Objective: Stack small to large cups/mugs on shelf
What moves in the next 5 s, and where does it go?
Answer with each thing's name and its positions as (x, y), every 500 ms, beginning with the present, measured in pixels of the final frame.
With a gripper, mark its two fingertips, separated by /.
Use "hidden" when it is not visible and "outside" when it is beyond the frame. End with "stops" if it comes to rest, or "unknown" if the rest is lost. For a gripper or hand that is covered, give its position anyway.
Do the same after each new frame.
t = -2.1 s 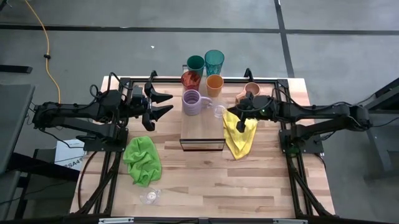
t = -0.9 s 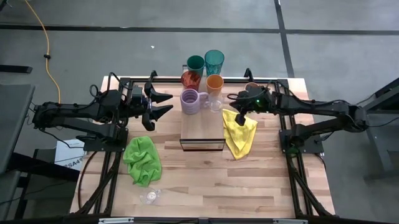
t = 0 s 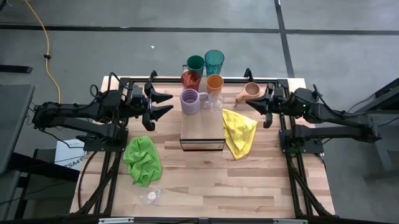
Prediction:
clear faceted cup: (150, 197) (150, 197) (150, 197) (150, 197) (150, 197) (150, 196) (150, 194) (150, 192) (165, 162) (181, 133) (192, 116)
robot's left gripper: (173, 97)/(173, 106) (173, 96)/(173, 105) (173, 101)/(174, 110) (155, 156)/(154, 170) (147, 182)/(147, 196) (147, 183)/(149, 196) (148, 188)/(148, 190) (146, 181)/(147, 181) (168, 146)/(168, 147) (188, 129)/(188, 129) (189, 112)/(189, 112)
robot's right gripper: (246, 101)/(246, 101) (246, 101)/(246, 100) (246, 101)/(247, 96) (245, 102)/(246, 97) (245, 103)/(246, 98) (245, 103)/(246, 98) (245, 103)/(246, 98) (245, 103)/(246, 98) (245, 104)/(246, 99) (245, 106)/(245, 101) (249, 111)/(247, 105)

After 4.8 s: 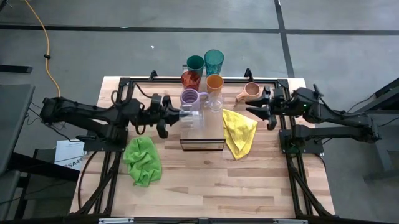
robot's left gripper: (189, 114)/(189, 114) (189, 112)/(189, 112) (189, 112)/(189, 112) (186, 111)/(186, 111) (183, 111)/(183, 111) (185, 117)/(185, 117) (185, 115)/(185, 115) (186, 114)/(186, 115) (188, 111)/(189, 116) (195, 100)/(198, 109) (186, 94)/(188, 101)

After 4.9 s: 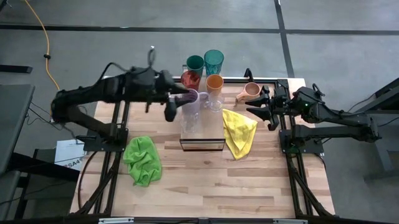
peach mug with handle: (249, 93) (249, 93) (249, 93) (249, 93) (249, 93) (249, 93) (249, 93) (250, 95) (257, 100) (264, 105) (259, 106)
robot's left gripper: (190, 92)/(192, 100) (168, 98)/(167, 106) (162, 93)/(162, 100) (162, 93)/(162, 100) (162, 93)/(162, 100) (162, 93)/(162, 100) (162, 93)/(162, 100) (162, 93)/(162, 100) (162, 93)/(162, 100) (162, 93)/(162, 100) (167, 94)/(167, 101)
robot's right gripper: (247, 109)/(245, 103) (246, 105)/(245, 100) (246, 105)/(245, 100) (245, 99)/(245, 96) (251, 99)/(255, 100) (253, 92)/(256, 95) (253, 94)/(256, 97) (255, 96)/(256, 97) (260, 97)/(260, 97) (272, 105)/(272, 105) (261, 94)/(261, 94)

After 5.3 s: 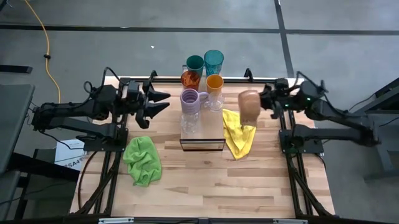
peach mug with handle: (249, 107) (245, 109) (241, 111) (232, 114) (222, 118) (217, 121) stops
robot's right gripper: (248, 97)/(248, 97) (240, 101)/(240, 101) (240, 101)/(240, 101) (233, 101)/(233, 101) (222, 109)/(222, 109) (219, 113)/(219, 113) (218, 114)/(218, 113) (218, 115)/(218, 114) (216, 116)/(218, 113) (213, 115)/(215, 112) (217, 111)/(217, 109)

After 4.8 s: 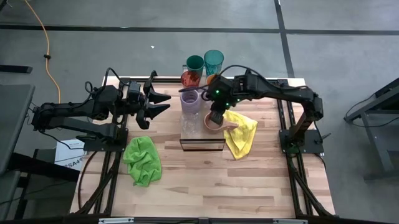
robot's left gripper: (171, 97)/(170, 105) (171, 97)/(170, 104) (171, 96)/(170, 103) (171, 96)/(170, 103) (171, 97)/(171, 104) (171, 98)/(170, 105) (168, 96)/(167, 104) (168, 99)/(168, 104) (169, 115)/(169, 115) (157, 120)/(157, 120) (155, 124)/(155, 124)
robot's right gripper: (211, 110)/(212, 108) (241, 117)/(241, 117) (240, 128)/(240, 128) (235, 126)/(235, 126) (243, 118)/(243, 118) (238, 101)/(238, 101) (251, 98)/(251, 98) (249, 98)/(249, 98) (249, 99)/(249, 99) (248, 106)/(248, 106) (248, 106)/(248, 106)

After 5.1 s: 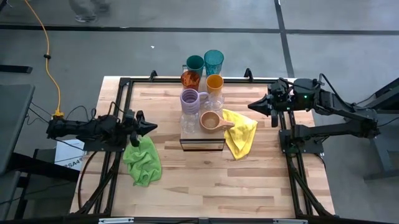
robot's right gripper: (248, 107)/(248, 107) (251, 109)/(251, 109) (258, 118)/(258, 118) (261, 128)/(261, 128) (250, 126)/(250, 126) stops

